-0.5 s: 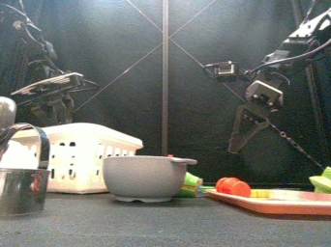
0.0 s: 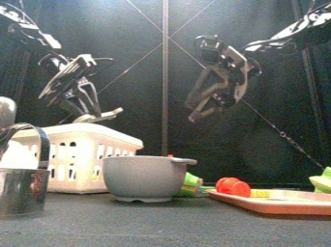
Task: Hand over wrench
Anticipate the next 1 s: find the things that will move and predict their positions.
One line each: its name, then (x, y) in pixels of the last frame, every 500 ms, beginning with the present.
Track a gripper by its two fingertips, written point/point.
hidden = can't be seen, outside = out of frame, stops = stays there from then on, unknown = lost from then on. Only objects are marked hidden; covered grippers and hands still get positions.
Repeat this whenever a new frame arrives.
pale gray wrench: (98, 117) (118, 106) (136, 112)
left gripper: (99, 116)/(94, 118) (119, 105)/(115, 108) (138, 110)/(133, 113)
right gripper: (187, 105)/(191, 121) (167, 85)/(174, 110) (152, 96)/(162, 118)

